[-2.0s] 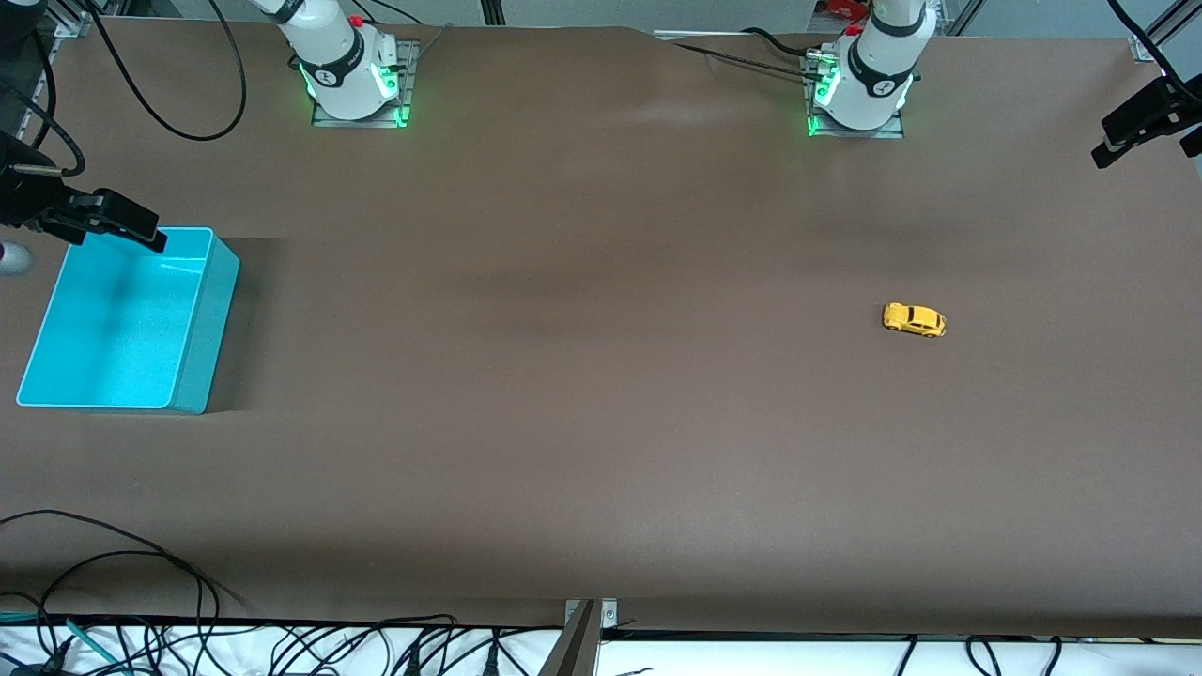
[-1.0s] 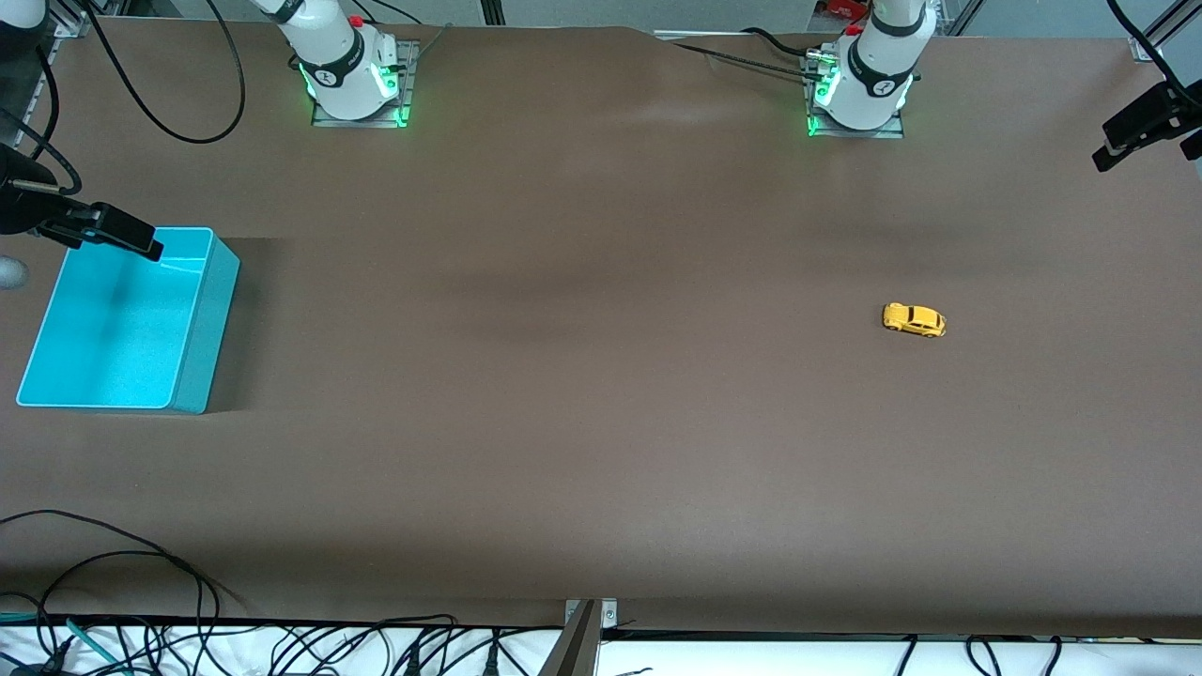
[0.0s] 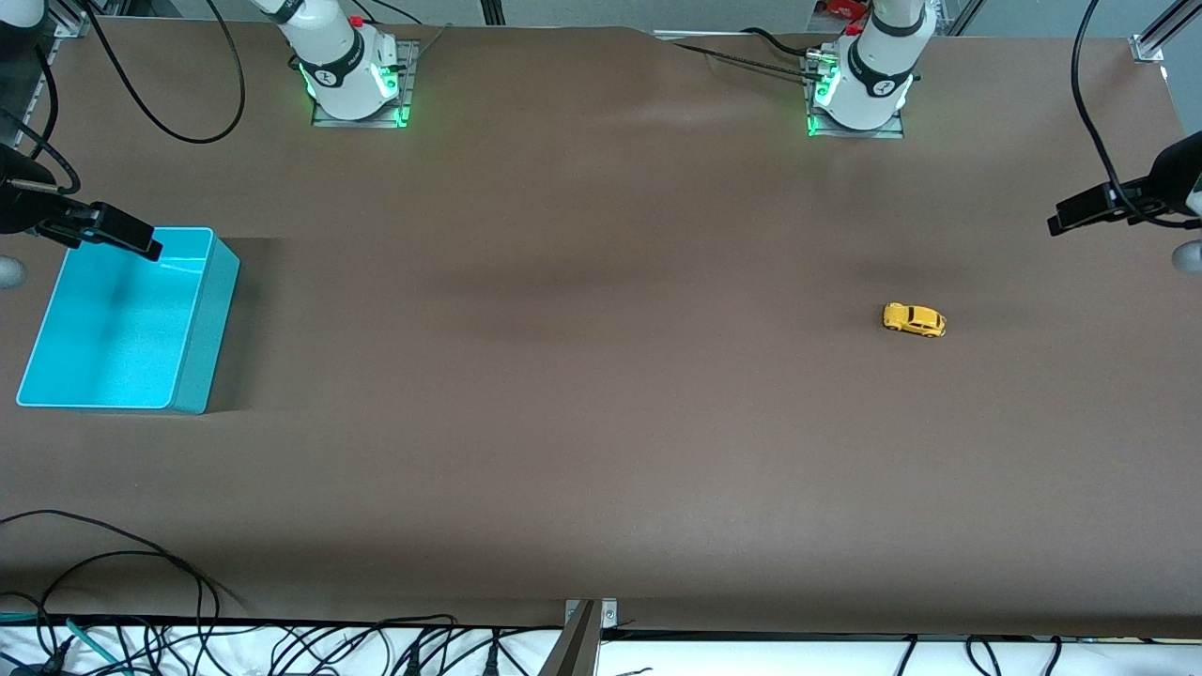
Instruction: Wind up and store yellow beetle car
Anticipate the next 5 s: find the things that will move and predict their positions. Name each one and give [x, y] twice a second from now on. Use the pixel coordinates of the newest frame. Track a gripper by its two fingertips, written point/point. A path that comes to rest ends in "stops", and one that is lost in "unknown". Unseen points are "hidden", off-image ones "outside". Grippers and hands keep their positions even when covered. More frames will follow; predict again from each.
robot's left gripper: [1053, 226]/[1123, 216] [1015, 283]/[1079, 275] [954, 290]/[1011, 287] [936, 270]/[988, 289] [939, 252]/[972, 294] [943, 261]/[959, 307] [936, 284]/[943, 328] [925, 289]/[931, 333] [921, 303]/[925, 332] [926, 312]/[930, 331] [930, 311]/[935, 330]

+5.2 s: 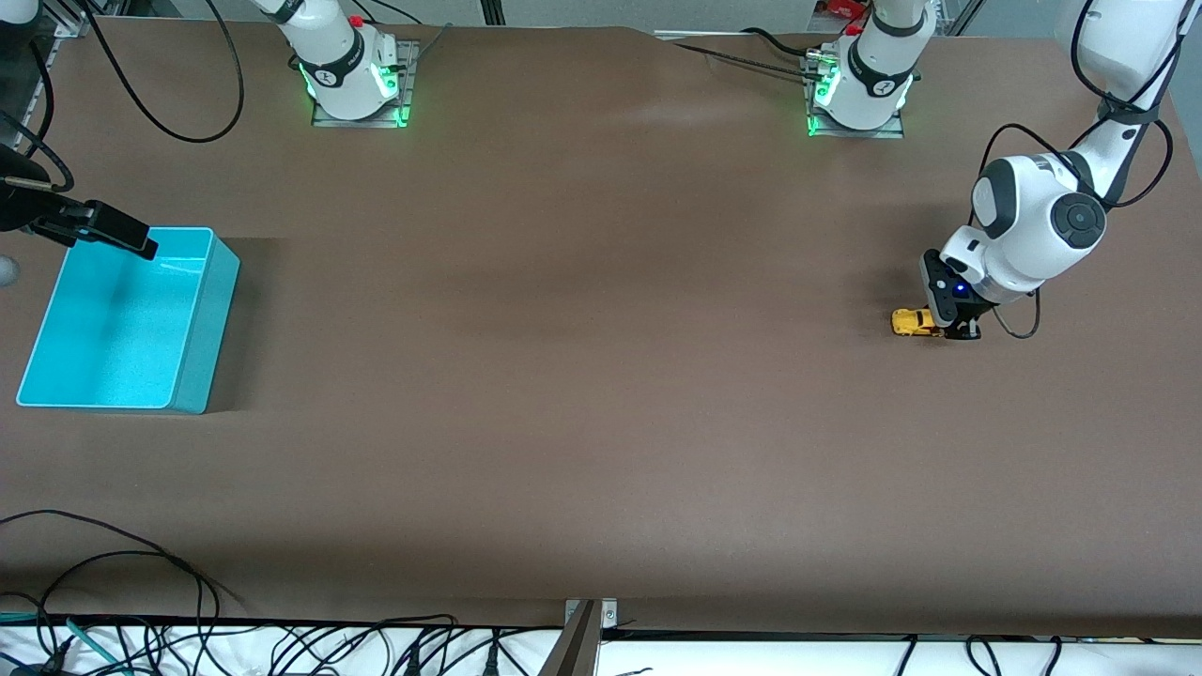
yellow beetle toy car: [922, 323] [948, 323] [974, 323] [1017, 320] [1049, 318] [1023, 317] [942, 330] [669, 404] [381, 486] [223, 529] [152, 548]
robot's left gripper: [930, 311]/[935, 330] [942, 311]/[947, 331] [979, 312]/[985, 331] [1030, 309]/[1036, 328] [1064, 306]/[1071, 325] [1047, 290]/[1057, 324] [1051, 290]/[1062, 334] [1050, 299]/[1060, 344] [1056, 302]/[1066, 347] [1053, 303]/[1063, 348] [1050, 315]/[1059, 361]

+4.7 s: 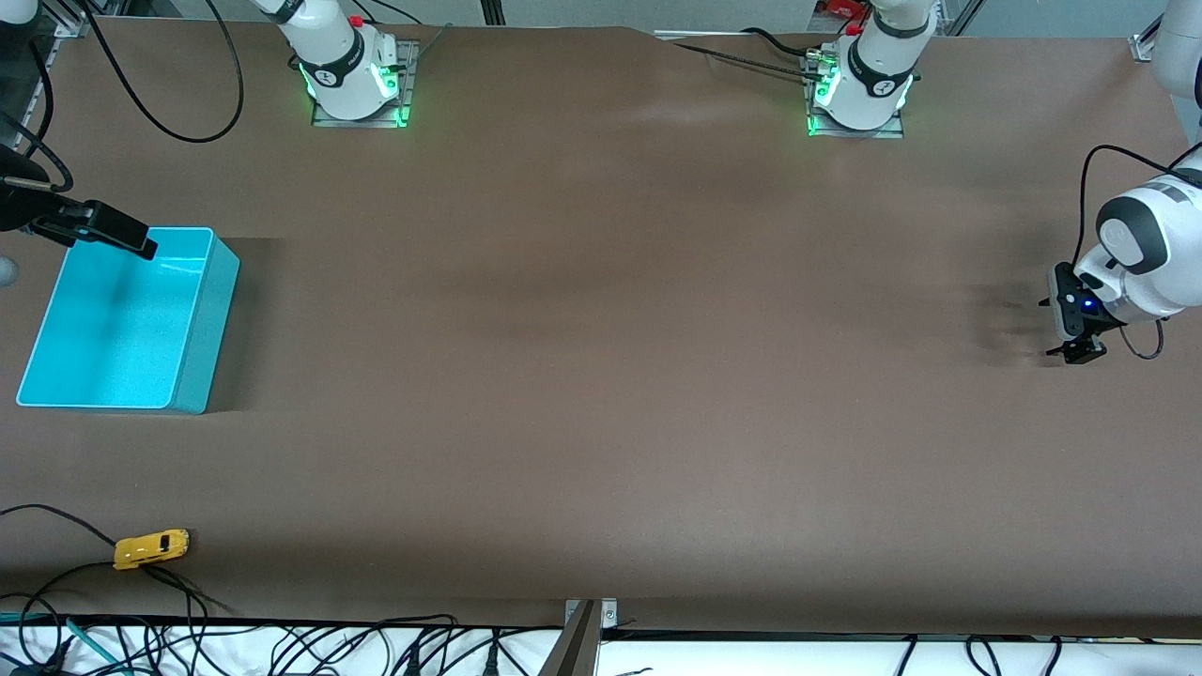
robot's left gripper: [1044, 307]/[1051, 352] [1075, 321]/[1086, 369] [1106, 319]/[1120, 369] [1125, 301]/[1151, 352] [1126, 267]/[1167, 320] [1122, 214]/[1182, 262] [1073, 170]/[1151, 203] [1056, 142]/[1136, 160] [1059, 144]/[1137, 158] [1068, 175]/[1144, 189] [1084, 180]/[1160, 191]
robot's right gripper: [75, 240]/[148, 251] [76, 240]/[148, 252] [111, 303]/[176, 319] [85, 387]/[142, 413] [103, 465]/[142, 500] [137, 489]/[163, 525] [151, 490]/[173, 527] [153, 493]/[171, 531] [145, 505]/[149, 547] [145, 515]/[145, 557] [157, 520]/[156, 561]

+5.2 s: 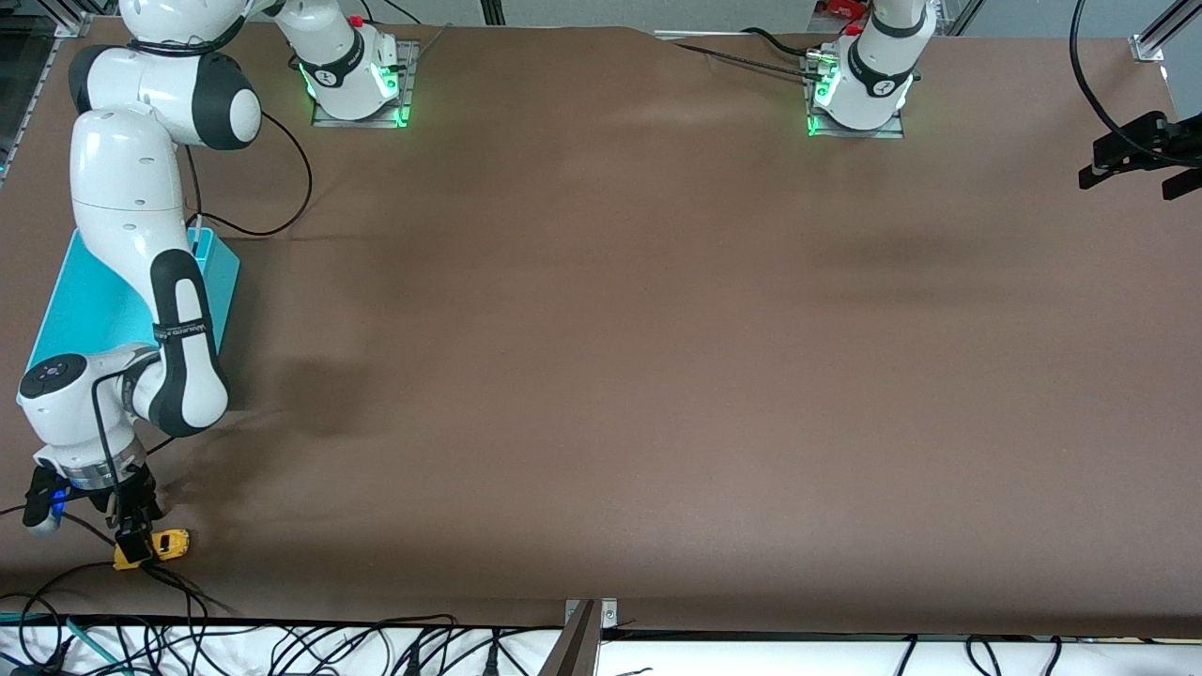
yellow beetle toy car: [152, 548] [147, 547] [142, 545] [131, 543] [116, 540] [108, 510] [111, 432] [113, 354] [118, 292] [128, 266] [144, 283]
robot's left gripper: [1084, 180]/[1161, 190] [1094, 179]/[1170, 188] [1094, 178]/[1170, 187] [1094, 177]/[1170, 186] [1103, 174]/[1179, 182] [1108, 174]/[1183, 180] [1103, 167]/[1179, 171] [1092, 162]/[1168, 165] [1039, 167]/[1116, 177] [1031, 185]/[1106, 194] [1034, 186]/[1108, 195]
robot's right gripper: [155, 521]/[154, 563] [154, 521]/[152, 561] [153, 532]/[152, 556] [150, 538]/[149, 561] [127, 540]/[126, 565] [105, 512]/[110, 539] [88, 443]/[96, 471] [81, 338]/[95, 364] [137, 271]/[162, 289] [108, 255]/[135, 267] [134, 274]/[159, 285]

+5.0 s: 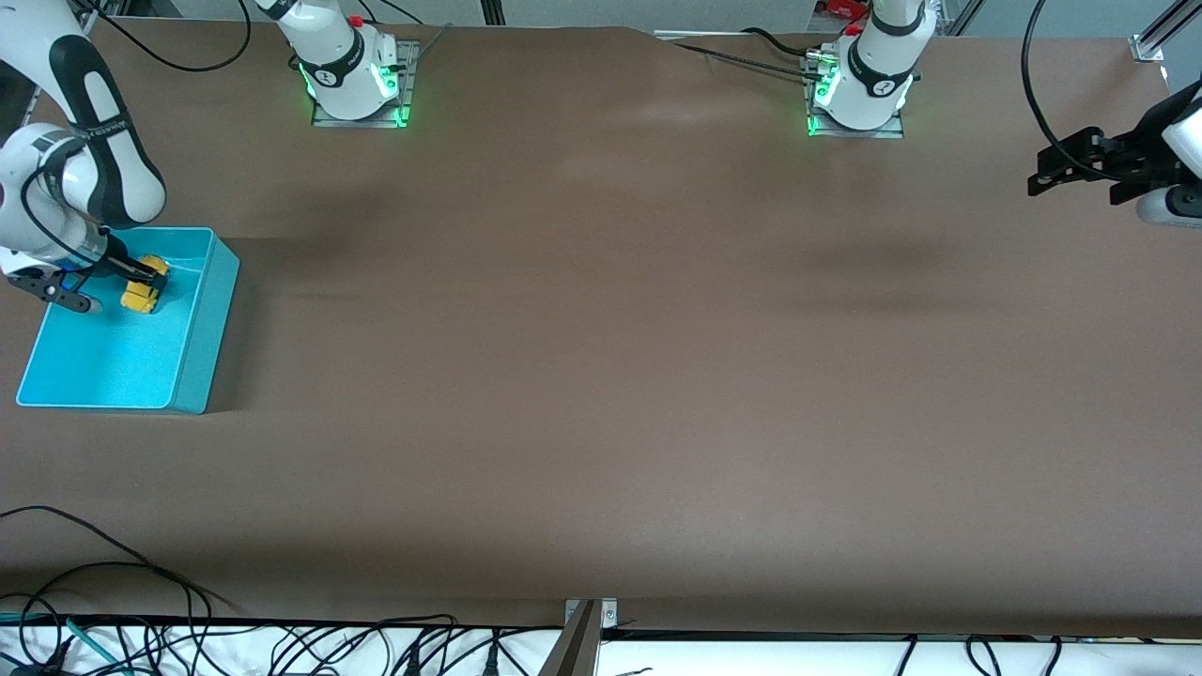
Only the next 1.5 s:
robot's left gripper: [1034, 186]/[1109, 195] [1052, 189]/[1126, 195] [1061, 199]/[1136, 203] [1075, 210]/[1154, 213]
robot's right gripper: [134, 275]/[159, 285] [140, 284]/[175, 297] [78, 277]/[133, 295] [71, 256]/[137, 266]

